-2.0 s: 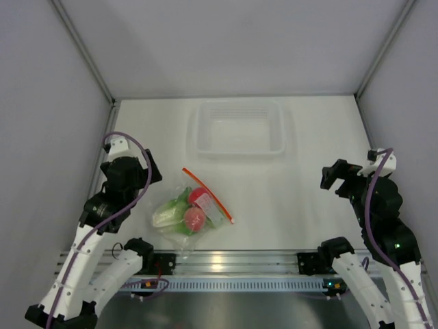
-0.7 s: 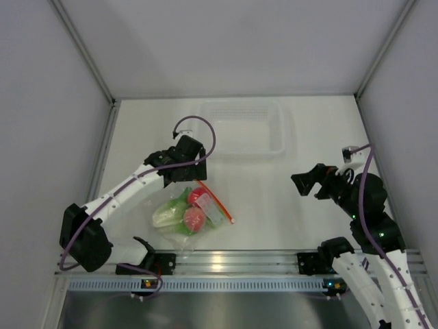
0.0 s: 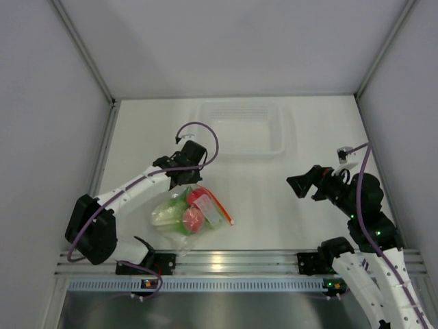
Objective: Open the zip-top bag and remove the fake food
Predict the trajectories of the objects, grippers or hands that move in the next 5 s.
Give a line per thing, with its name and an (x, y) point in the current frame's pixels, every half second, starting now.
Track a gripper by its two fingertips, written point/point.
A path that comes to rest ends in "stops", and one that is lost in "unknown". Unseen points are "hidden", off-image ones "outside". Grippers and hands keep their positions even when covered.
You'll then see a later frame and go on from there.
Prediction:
clear zip-top bag with orange zipper: (189, 212) (191, 199) (196, 191) (194, 184) (197, 184) (207, 191) (219, 195) (235, 197) stops
red fake tomato: (198, 199) (198, 191) (199, 186) (195, 182) (197, 181) (206, 187) (216, 188) (230, 189) (230, 189) (223, 195) (223, 197)
pink fake peach: (193, 219) (189, 211) (190, 203) (185, 195) (192, 199) (207, 208) (219, 210) (233, 212) (234, 212) (238, 212) (239, 214)
green fake grapes: (213, 216) (213, 207) (215, 204) (210, 197) (215, 193) (226, 195) (236, 195) (249, 195) (249, 196) stops
green fake lettuce: (171, 211) (175, 194) (183, 182) (185, 175) (188, 177) (199, 186) (211, 191) (231, 195) (230, 198) (225, 203) (227, 204)
robot's left gripper: (192, 178)/(193, 177) (199, 166)/(199, 166) (202, 157)/(202, 157) (198, 154)/(198, 154) (190, 153)/(194, 152) (184, 158)/(206, 155) (208, 149)/(224, 167) (233, 155)/(237, 182) (240, 171)/(240, 193) (242, 187)/(242, 187) (242, 189)/(242, 190)
robot's right gripper: (288, 178)/(307, 176) (264, 186)/(274, 181) (216, 202)/(225, 191) (211, 200)/(211, 200) (221, 191)/(221, 191) (227, 191)/(227, 191) (235, 187)/(235, 187) (245, 182)/(245, 182) (244, 184)/(244, 184) (245, 184)/(245, 184) (262, 187)/(273, 176)

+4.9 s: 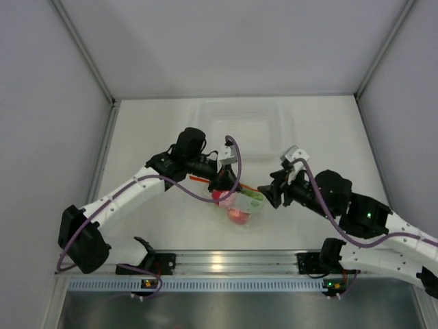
clear zip-top bag with orange zipper: (233, 199) (236, 202) (237, 203) (239, 199) (240, 200) (239, 201) (241, 199) (240, 200) (241, 200) (249, 199) (262, 206)
red fake tomato: (223, 197) (222, 197) (223, 198) (225, 194) (227, 195) (226, 196) (228, 194) (227, 195) (227, 195) (234, 195) (244, 202)
pink fake peach: (239, 214) (241, 215) (243, 216) (245, 210) (246, 211) (247, 214) (247, 211) (248, 211) (248, 212) (255, 210) (265, 216)
green fake grapes: (251, 198) (254, 196) (255, 196) (255, 192) (257, 192) (256, 193) (257, 191) (258, 192) (259, 192) (263, 192) (269, 200)
green fake lettuce: (227, 204) (230, 205) (231, 207) (234, 201) (235, 201) (234, 206) (236, 201) (236, 203) (236, 204) (250, 199) (263, 206)
robot's left gripper: (242, 189)/(242, 189) (242, 186)/(242, 186) (243, 186)/(243, 186) (244, 182)/(244, 182) (244, 183)/(244, 183) (244, 183)/(244, 183) (245, 181)/(245, 181) (244, 182)/(244, 182) (245, 182)/(245, 182) (248, 181)/(248, 182) (256, 175)/(253, 193)
robot's right gripper: (259, 186)/(270, 174) (262, 203)/(268, 193) (259, 200)/(263, 191) (266, 194)/(272, 185) (267, 190)/(272, 182) (267, 191)/(271, 182) (266, 188)/(269, 183) (268, 186)/(270, 183) (268, 185)/(268, 185) (264, 180)/(264, 180) (261, 189)/(261, 189)

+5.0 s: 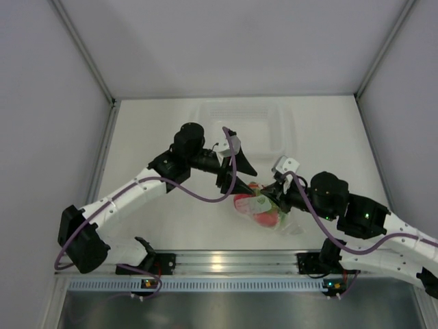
clear zip-top bag with orange zipper: (264, 206) (264, 210) (262, 210) (262, 209) (262, 209) (261, 209) (265, 208) (275, 210) (273, 204) (271, 206) (271, 214)
red fake tomato: (244, 203) (242, 207) (240, 207) (241, 206) (241, 206) (240, 206) (245, 205) (254, 207) (254, 197) (252, 200) (250, 211)
pink fake peach: (266, 217) (266, 218) (264, 218) (264, 217) (264, 217) (265, 217) (269, 217) (280, 217) (278, 212) (277, 215) (275, 224)
green fake grapes: (270, 201) (269, 204) (268, 204) (268, 202) (268, 202) (268, 202) (273, 200) (281, 197) (278, 191) (277, 194) (274, 203)
green fake lettuce: (264, 207) (264, 209) (263, 208) (263, 208) (263, 208) (262, 208) (267, 211) (275, 217) (270, 208) (269, 210) (268, 216)
robot's left gripper: (257, 175)/(254, 192) (264, 188)/(261, 196) (266, 184)/(264, 192) (265, 183)/(264, 189) (265, 184)/(265, 189) (265, 185)/(264, 188) (265, 186)/(264, 189) (254, 190)/(254, 193) (236, 186)/(237, 188) (229, 186)/(230, 188) (234, 176)/(240, 193)
robot's right gripper: (261, 189)/(261, 189) (260, 191)/(260, 191) (261, 190)/(261, 190) (263, 187)/(263, 187) (263, 187)/(263, 187) (263, 187)/(263, 187) (268, 184)/(268, 184) (279, 182)/(279, 182) (291, 179)/(291, 179) (293, 179)/(293, 179) (274, 192)/(274, 192)

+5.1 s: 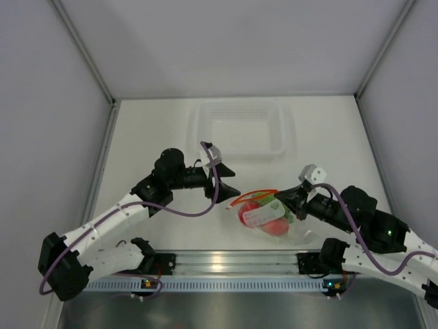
clear zip-top bag with orange zipper: (270, 215) (266, 217) (264, 215) (256, 207) (235, 189) (221, 185) (206, 186) (201, 187) (215, 182) (221, 182) (220, 182)
red fake tomato: (249, 213) (244, 214) (245, 216) (240, 211) (236, 201) (228, 194) (211, 196) (209, 196) (227, 186) (234, 186) (233, 185)
pink fake peach: (275, 225) (270, 227) (273, 225) (267, 219) (250, 200) (230, 190) (216, 187) (209, 184) (223, 178) (231, 178) (233, 184)
green fake grapes: (273, 205) (270, 206) (269, 204) (258, 197) (234, 180) (222, 174) (211, 174) (203, 176) (215, 168) (223, 167) (224, 167)
green fake lettuce: (268, 217) (264, 218) (263, 218) (251, 210) (230, 195) (214, 194) (193, 193) (187, 194) (202, 191) (209, 190) (208, 192)
robot's left gripper: (235, 174)/(240, 192) (244, 179)/(247, 194) (250, 191)/(250, 203) (248, 182)/(248, 182) (224, 169)/(224, 169) (200, 164)/(200, 164) (196, 166)/(196, 166) (187, 166)/(187, 166) (197, 162)/(197, 162) (205, 163)/(205, 163) (213, 161)/(213, 161)
robot's right gripper: (274, 192)/(274, 192) (272, 194)/(272, 194) (271, 193)/(271, 193) (266, 187)/(275, 177) (246, 176)/(268, 171) (227, 174)/(246, 172) (226, 177)/(242, 177) (232, 189)/(233, 189) (250, 170)/(250, 170) (256, 176)/(261, 175) (237, 168)/(243, 166)

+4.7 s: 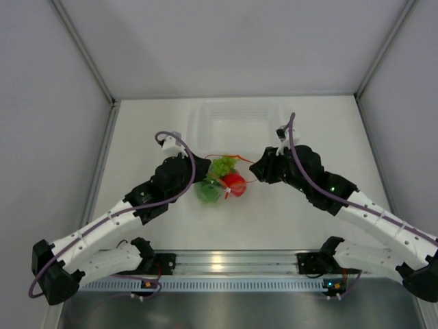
clear zip-top bag with orange zipper: (220, 182) (219, 182) (216, 186) (213, 192) stops
red fake tomato: (234, 185) (233, 185) (230, 191) (228, 197) (225, 200) (224, 199) (229, 188) (242, 161) (247, 142) (252, 136) (255, 138)
pink fake peach: (231, 179) (234, 189) (230, 198) (226, 203) hidden hidden hidden (205, 178) stops
green fake grapes: (223, 167) (224, 168) (225, 174) (224, 179) (223, 180) (222, 180) (220, 181) (220, 188) stops
green fake lettuce: (209, 190) (207, 193) (204, 195) stops
robot's left gripper: (209, 161)/(209, 161) (215, 162)/(215, 162) (219, 163)/(219, 163) (224, 169)/(224, 169) (216, 180)/(216, 180) (216, 180)/(216, 180) (213, 179)/(213, 179) (212, 181)/(212, 181) (213, 182)/(213, 182) (214, 181)/(214, 181) (216, 178)/(216, 178)
robot's right gripper: (250, 167)/(256, 166) (235, 174)/(244, 171) (229, 192)/(244, 185) (220, 197)/(234, 194) (214, 207)/(231, 204) (216, 203)/(231, 199) (224, 199)/(239, 193) (235, 177)/(252, 171) (243, 136)/(259, 133) (240, 138)/(260, 133) (249, 141)/(266, 140)

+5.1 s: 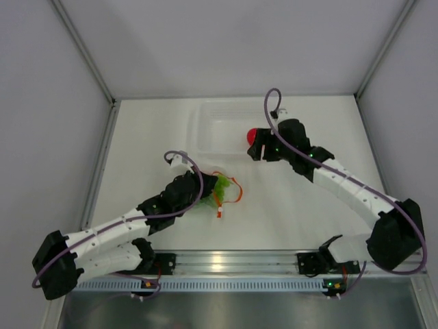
red fake tomato: (256, 137) (256, 140) (247, 139) (243, 142) (249, 141) (253, 138) (253, 140) (248, 141) stops
green fake grapes: (220, 188) (220, 187) (222, 187) (220, 184) (218, 187) (220, 190) (227, 192) (230, 188) (234, 179) (242, 146) (262, 125)
robot's right gripper: (248, 152)/(263, 151) (225, 184)/(236, 184) (221, 187)/(233, 191) (216, 180)/(228, 185) (205, 178)/(219, 181) (218, 181)/(223, 182) (229, 186)/(234, 186) (229, 185)/(234, 184) (234, 177)/(239, 176) (243, 140)/(248, 140) (262, 120)/(267, 120)

